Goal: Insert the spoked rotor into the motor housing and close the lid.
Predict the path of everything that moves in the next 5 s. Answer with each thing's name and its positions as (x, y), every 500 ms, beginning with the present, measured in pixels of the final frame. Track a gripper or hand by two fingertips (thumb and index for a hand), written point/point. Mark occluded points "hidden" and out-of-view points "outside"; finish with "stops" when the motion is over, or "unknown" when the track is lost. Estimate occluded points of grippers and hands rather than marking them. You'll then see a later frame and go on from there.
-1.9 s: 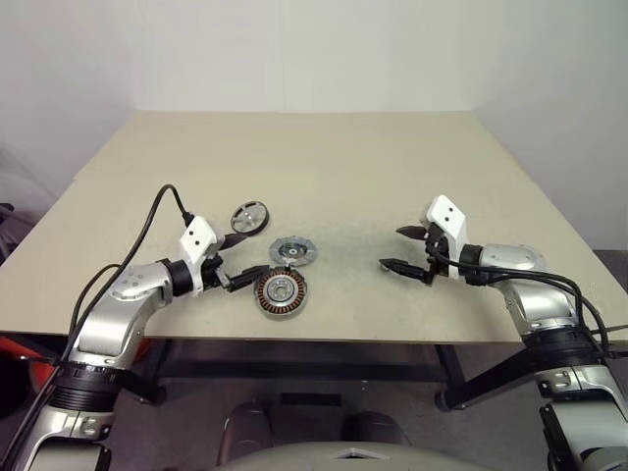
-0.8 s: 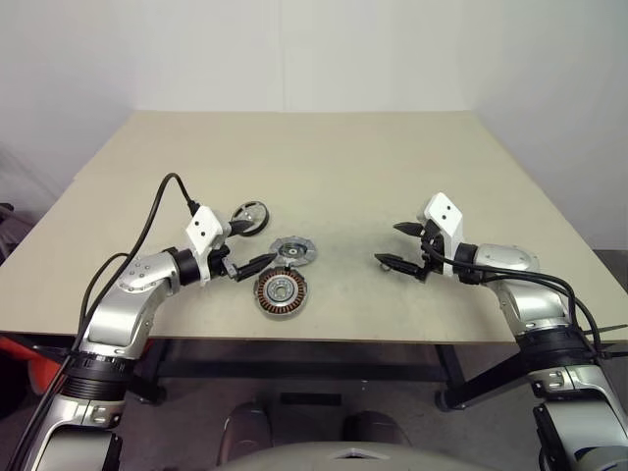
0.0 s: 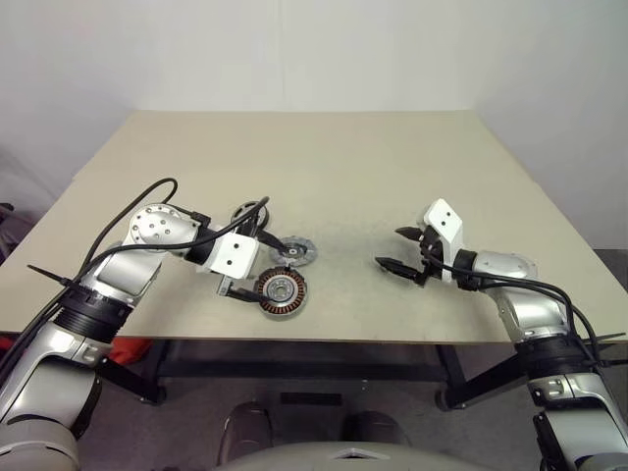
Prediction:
grey motor lid: (292, 251) (295, 251) (300, 251) stops
spoked rotor: (250, 218) (253, 217) (259, 216) (259, 216) (259, 216) (260, 216) (262, 216) stops
small metal washer: (386, 267) hidden hidden hidden hidden (396, 270) stops
left gripper: (289, 251)/(274, 301) (278, 263)/(251, 303) (286, 265)/(255, 300) (295, 266)/(258, 297) (296, 281)/(256, 309) (293, 290)/(253, 318) (291, 286)/(254, 315) (286, 269)/(253, 303) (289, 274)/(254, 304) (291, 280)/(254, 306) (289, 282)/(260, 304)
right gripper: (394, 231)/(375, 258) (396, 233)/(374, 259) (398, 236)/(372, 260) (397, 231)/(369, 252) (397, 228)/(367, 248) (396, 227)/(365, 246) (395, 227)/(364, 246) (391, 223)/(359, 244) (392, 227)/(360, 247) stops

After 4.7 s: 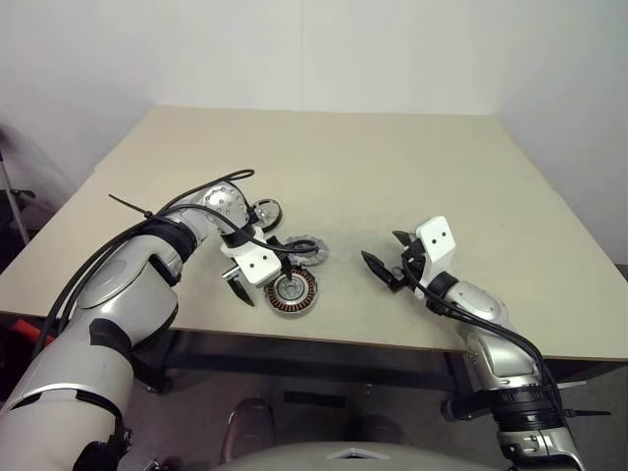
motor housing with copper coils: (290, 290) (294, 289) (297, 287) (298, 285) (299, 276) (317, 252) (329, 243) (343, 244) (355, 249) stops
grey motor lid: (305, 251) (305, 248) (304, 246) (303, 246) (298, 240) (306, 223) (321, 216) (334, 214) (347, 216) stops
left gripper: (291, 281)/(254, 306) (288, 283)/(265, 302) (284, 286)/(273, 299) (283, 287)/(275, 299) (286, 282)/(278, 293) (306, 258)/(298, 269) (321, 250)/(313, 262) (337, 250)/(329, 262) (349, 253)/(341, 265) (346, 232)/(338, 246) (333, 199)/(334, 215)
right gripper: (392, 232)/(361, 250) (393, 232)/(361, 251) (393, 232)/(361, 250) (392, 229)/(360, 247) (392, 226)/(360, 245) (392, 226)/(360, 245) (396, 230)/(363, 248) (400, 236)/(368, 253) (401, 236)/(369, 256) (406, 236)/(374, 254) (418, 227)/(384, 242)

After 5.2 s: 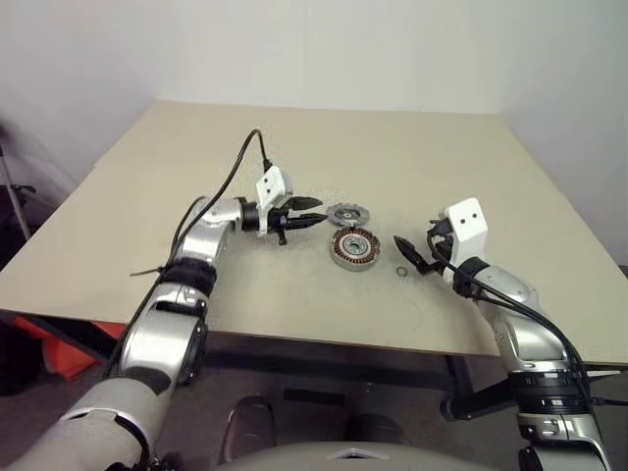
motor housing with copper coils: (355, 249) (350, 248) (348, 248) (346, 247) stops
grey motor lid: (347, 216) (343, 215) (341, 214) (339, 214) stops
small metal washer: (401, 272) (396, 270) (395, 269) (396, 252) (398, 227) (394, 226) (394, 226) (394, 226) (394, 226) (389, 217) (367, 220)
left gripper: (323, 202)/(329, 217) (291, 227)/(300, 237) (291, 228)/(300, 239) (291, 229)/(300, 240) (292, 229)/(301, 241) (293, 229)/(302, 240) (289, 233)/(298, 244) stops
right gripper: (430, 221)/(394, 235) (428, 229)/(394, 244) (416, 244)/(385, 262) (409, 254)/(379, 273) (407, 244)/(377, 260) (400, 200)/(371, 216) (409, 208)/(377, 213) (403, 214)/(381, 217) (398, 220)/(386, 222) (390, 214)/(383, 216) (371, 216)/(365, 219)
human hand: outside outside outside (422, 217)/(415, 214) (485, 206)/(484, 216) outside outside outside outside outside outside

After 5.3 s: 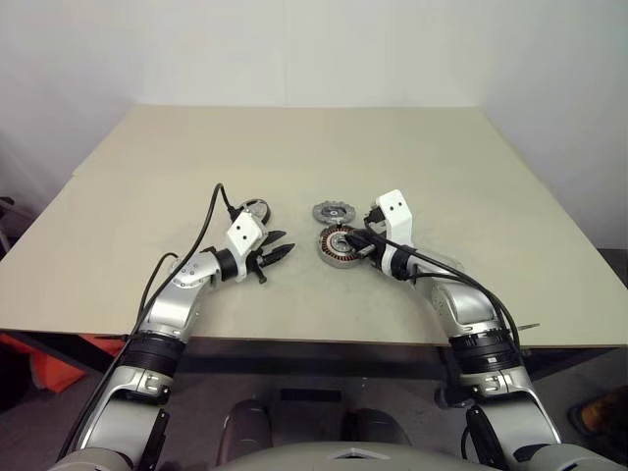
left gripper: (286, 232)/(295, 243) (286, 232)/(295, 243) (285, 232)/(293, 243) (284, 232)/(292, 243) (284, 232)/(292, 243) (284, 232)/(292, 243) (281, 230)/(290, 241) (276, 227)/(286, 237) (244, 216)/(249, 217) (235, 207)/(240, 214) (242, 204)/(243, 216)

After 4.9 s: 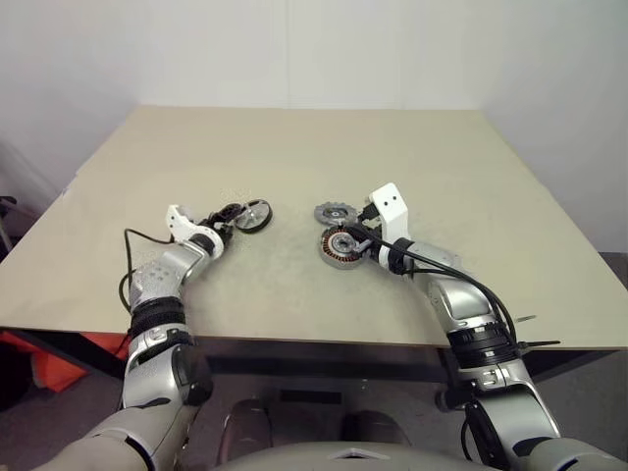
spoked rotor: (253, 217) (263, 216) (264, 214) (273, 214) (324, 205) (349, 221) (347, 229) (346, 237) stops
left gripper: (239, 204)/(241, 216) (252, 201)/(249, 215) (258, 206)/(255, 216) (269, 208)/(266, 217) (317, 201)/(314, 209) (340, 215)/(337, 224) (335, 219)/(332, 229) (330, 223)/(328, 234) (317, 219)/(314, 230) (308, 218)/(311, 227) (300, 217)/(307, 224)
right gripper: (349, 224)/(343, 228) (349, 224)/(343, 228) (351, 220)/(346, 223) (359, 217)/(353, 221) (404, 211)/(398, 215) (410, 214)/(404, 218) (408, 213)/(402, 217) (407, 212)/(401, 216) (398, 212)/(392, 216) (384, 211)/(378, 215) (371, 211)/(365, 215)

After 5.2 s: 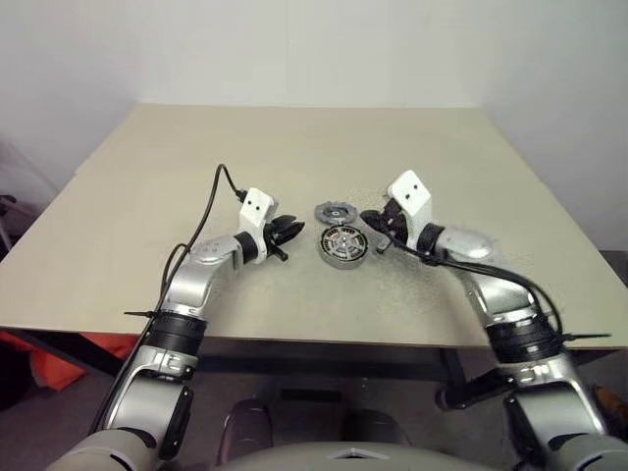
motor housing with copper coils: (343, 246) (343, 246) (342, 246) (340, 245) (339, 240) (338, 231) (329, 231) (321, 231) (310, 241) stops
grey motor lid: (336, 213) (335, 213) (335, 212) (333, 212) (341, 209) (358, 209) (360, 221) (362, 234) (357, 243) stops
spoked rotor: (343, 241) (343, 241) (342, 241) (340, 240) (339, 236) (339, 227) (331, 226) (323, 226) (310, 236) stops
left gripper: (296, 217)/(305, 223) (297, 222)/(305, 229) (293, 227)/(302, 234) (290, 230)/(299, 237) (287, 230)/(296, 237) (283, 230)/(292, 238) (268, 234)/(278, 241) (252, 237)/(263, 243) (246, 241)/(256, 246) (250, 238)/(260, 243) (253, 235)/(263, 241)
right gripper: (365, 211)/(359, 215) (367, 222)/(364, 230) (362, 230)/(364, 244) (357, 237)/(363, 254) (354, 237)/(361, 253) (350, 233)/(353, 246) (336, 233)/(335, 246) (322, 234)/(317, 245) (311, 240)/(303, 252) (311, 218)/(297, 238) (312, 201)/(293, 227)
human hand: outside outside outside (532, 167)/(537, 177) (536, 168)/(540, 177) outside outside (601, 183)/(604, 191) (578, 181)/(581, 192) (461, 175)/(458, 177) (376, 170)/(368, 165)

